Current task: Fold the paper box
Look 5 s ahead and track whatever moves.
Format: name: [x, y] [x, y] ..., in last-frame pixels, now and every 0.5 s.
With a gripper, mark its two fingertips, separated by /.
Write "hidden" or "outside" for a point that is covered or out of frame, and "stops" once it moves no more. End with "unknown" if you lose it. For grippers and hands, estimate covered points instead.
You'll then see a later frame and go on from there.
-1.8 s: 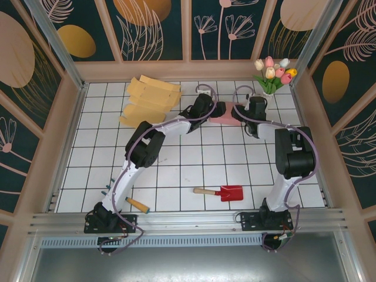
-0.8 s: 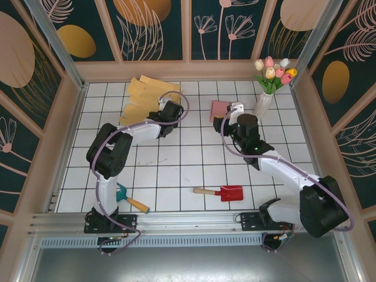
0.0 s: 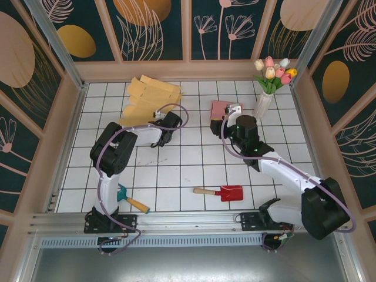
yellow paper box: [149, 105] [167, 115] [184, 125] [189, 131] [188, 136] [186, 141] [183, 149] [182, 158] stops
robot's left gripper: [149, 131]/[152, 131] [169, 130]/[169, 130] [197, 148]/[206, 148] [172, 123]/[188, 120] [158, 117]/[172, 115] [165, 122]/[166, 122] [154, 139]/[155, 139] [156, 144]/[156, 144] stops
robot's right gripper: [213, 119]/[223, 117] [216, 118]/[226, 116] [226, 119]/[237, 118] [225, 123]/[237, 123] [221, 124]/[232, 124] [216, 125]/[226, 124] [185, 119]/[190, 107] [189, 122]/[189, 111] [192, 131]/[192, 122] [193, 137]/[193, 130] [195, 139]/[195, 133]

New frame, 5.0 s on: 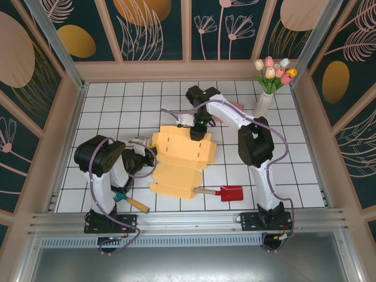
yellow paper box: [182, 160] [182, 162] [188, 155] [192, 153] [195, 153] [195, 151] [192, 145] [191, 149] [191, 156] [193, 154] [193, 149]
robot's left gripper: [156, 145]/[156, 145] [157, 146]/[157, 146] [152, 132]/[155, 132] [157, 125]/[158, 125] [177, 133]/[178, 133] [172, 124]/[174, 124] [176, 126]/[178, 126] [173, 128]/[177, 127] [163, 141]/[169, 139] [162, 144]/[169, 142] [169, 147]/[175, 146]
robot's right gripper: [195, 139]/[195, 133] [197, 138]/[197, 138] [201, 131]/[201, 130] [207, 127]/[207, 127] [212, 128]/[212, 127] [214, 131]/[214, 131] [209, 128]/[209, 127] [206, 130]/[206, 129] [205, 134]/[205, 134] [210, 131]/[210, 130] [210, 127]/[210, 126]

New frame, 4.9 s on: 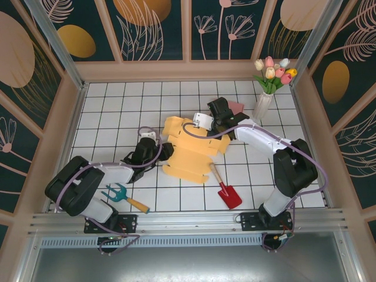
yellow paper box: [193, 149] [193, 149] [192, 150] [195, 150] [198, 155] [197, 159] [194, 154] [191, 155] stops
robot's left gripper: [165, 147]/[172, 146] [173, 136]/[179, 135] [163, 139]/[172, 137] [177, 141]/[185, 141] [179, 147]/[186, 146] [151, 144]/[161, 145] [143, 150]/[154, 151] [138, 151]/[148, 151] [143, 154]/[153, 154] [143, 150]/[154, 151] [130, 149]/[141, 146]
robot's right gripper: [210, 127]/[210, 126] [210, 128]/[210, 127] [209, 129]/[210, 128] [211, 127]/[212, 127] [214, 131]/[214, 131] [207, 132]/[207, 132] [199, 128]/[199, 127] [195, 133]/[195, 132] stops

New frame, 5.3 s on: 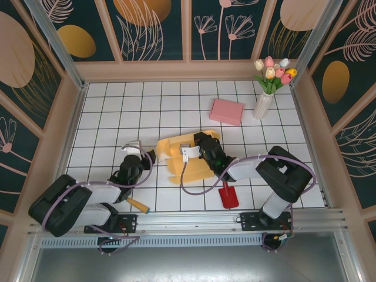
robot's left gripper: [141, 150]/[151, 150] [158, 148]/[166, 149] [168, 148]/[175, 150] [167, 147]/[175, 149] [167, 144]/[175, 146] [169, 143]/[174, 143] [162, 142]/[167, 141] [156, 143]/[165, 142] [155, 144]/[165, 144] [162, 140]/[164, 140] [158, 140]/[163, 140]

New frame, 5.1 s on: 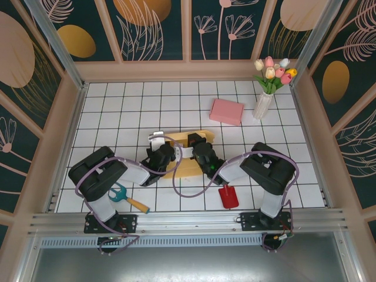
yellow paper box: [186, 154] [185, 154] [187, 155] [190, 157] [194, 162] [194, 163] stops
robot's left gripper: [157, 140]/[164, 140] [155, 145]/[165, 145] [156, 148]/[166, 150] [152, 153]/[167, 159] [158, 154]/[173, 165] [161, 152]/[176, 165] [165, 148]/[179, 160] [172, 151]/[178, 158] [172, 149]/[177, 154] [167, 147]/[180, 155] [151, 148]/[163, 151]
robot's right gripper: [190, 134]/[190, 134] [190, 135]/[190, 134] [191, 136]/[191, 135] [193, 138]/[193, 137] [195, 142]/[195, 142] [194, 143]/[194, 142] stops

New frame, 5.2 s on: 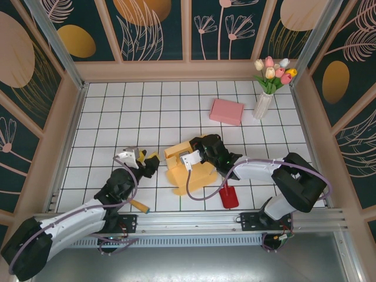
yellow paper box: [191, 164] [191, 164] [192, 164] [192, 162] [192, 161] [187, 161] [183, 162] [178, 160] [174, 163] stops
robot's left gripper: [146, 151]/[157, 153] [158, 165]/[167, 168] [166, 160]/[172, 163] [168, 155]/[173, 157] [168, 150]/[174, 151] [165, 146]/[166, 146] [161, 145]/[163, 145] [157, 146]/[158, 146] [153, 149]/[155, 149] stops
robot's right gripper: [192, 142]/[191, 142] [192, 142]/[191, 142] [192, 142]/[192, 142] [194, 141]/[193, 140] [195, 140]/[195, 139] [193, 139]/[193, 139] [190, 144]/[189, 141] [197, 149]/[197, 145] [191, 146]/[208, 129] [195, 136]/[213, 134] [174, 144]/[192, 140]

